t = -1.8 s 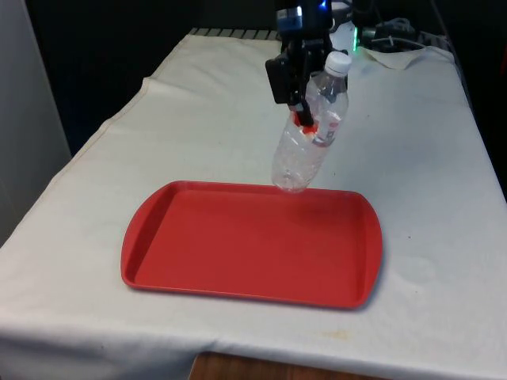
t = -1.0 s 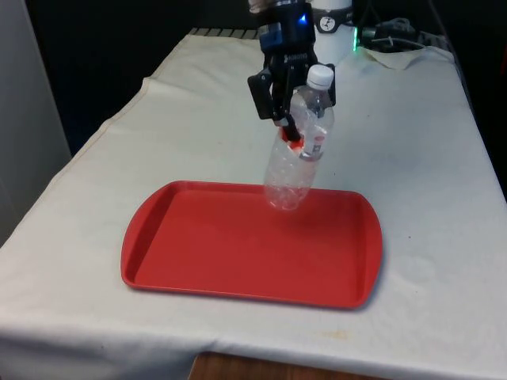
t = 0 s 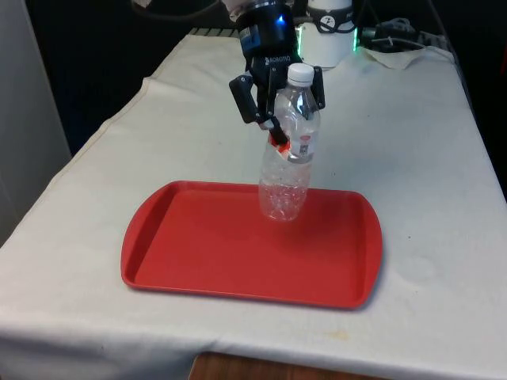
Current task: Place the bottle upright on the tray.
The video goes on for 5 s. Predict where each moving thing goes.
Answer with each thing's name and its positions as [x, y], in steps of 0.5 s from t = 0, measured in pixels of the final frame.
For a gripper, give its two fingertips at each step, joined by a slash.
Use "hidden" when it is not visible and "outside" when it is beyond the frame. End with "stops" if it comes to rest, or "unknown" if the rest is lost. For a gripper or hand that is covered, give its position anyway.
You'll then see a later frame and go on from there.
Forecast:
clear plastic bottle with white cap: [291, 146] [292, 146] [286, 158] [283, 159] [280, 166] [273, 171] [267, 175] [261, 180] [259, 180] [258, 181] [254, 184]
black two-finger gripper: [282, 143]/[306, 133] [284, 144]/[307, 133] [276, 155]/[301, 144] [273, 158]/[298, 146] [269, 165]/[295, 154] [262, 170]/[288, 158] [256, 174]/[282, 161] [249, 179]/[275, 165] [248, 180]/[274, 167] [246, 181]/[273, 168] [242, 183]/[269, 171]

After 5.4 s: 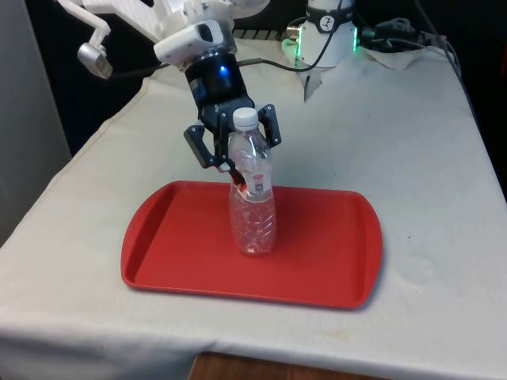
black two-finger gripper: [240, 184]/[267, 172] [238, 188]/[265, 176] [239, 188]/[266, 176] [241, 188]/[268, 176] [242, 188]/[269, 176] [228, 190]/[277, 172] [226, 186]/[279, 166] [225, 182]/[280, 160] [223, 177]/[281, 154] [223, 169]/[282, 146] [223, 160]/[283, 137]

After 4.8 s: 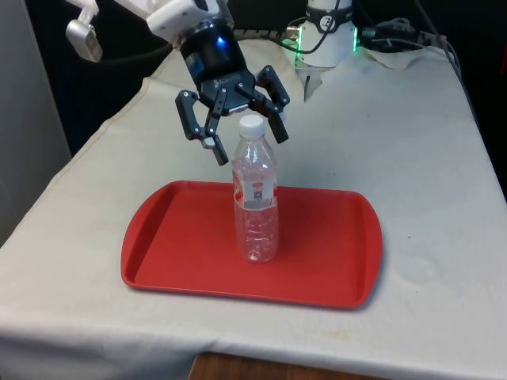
black two-finger gripper: [223, 164]/[283, 141] [223, 154]/[284, 131] [223, 143]/[284, 121] [222, 132]/[284, 110] [221, 121]/[284, 100] [217, 111]/[281, 91] [216, 103]/[279, 86] [217, 98]/[279, 82] [219, 94]/[280, 80] [222, 91]/[280, 78] [225, 91]/[281, 78]

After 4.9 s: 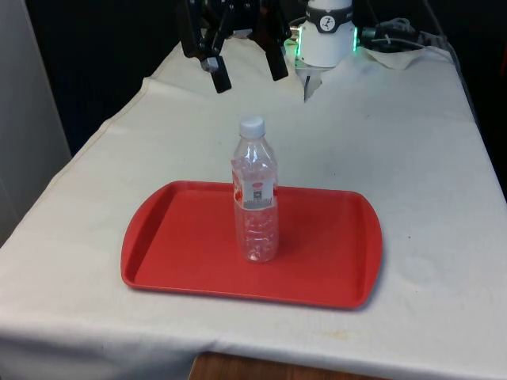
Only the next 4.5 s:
black two-finger gripper: [224, 91]/[280, 78] [227, 90]/[281, 78] [229, 89]/[280, 78] [229, 89]/[276, 78] [230, 88]/[274, 78] [229, 89]/[271, 79] [228, 89]/[267, 79] [231, 93]/[266, 79] [232, 93]/[264, 76] [233, 87]/[264, 68]

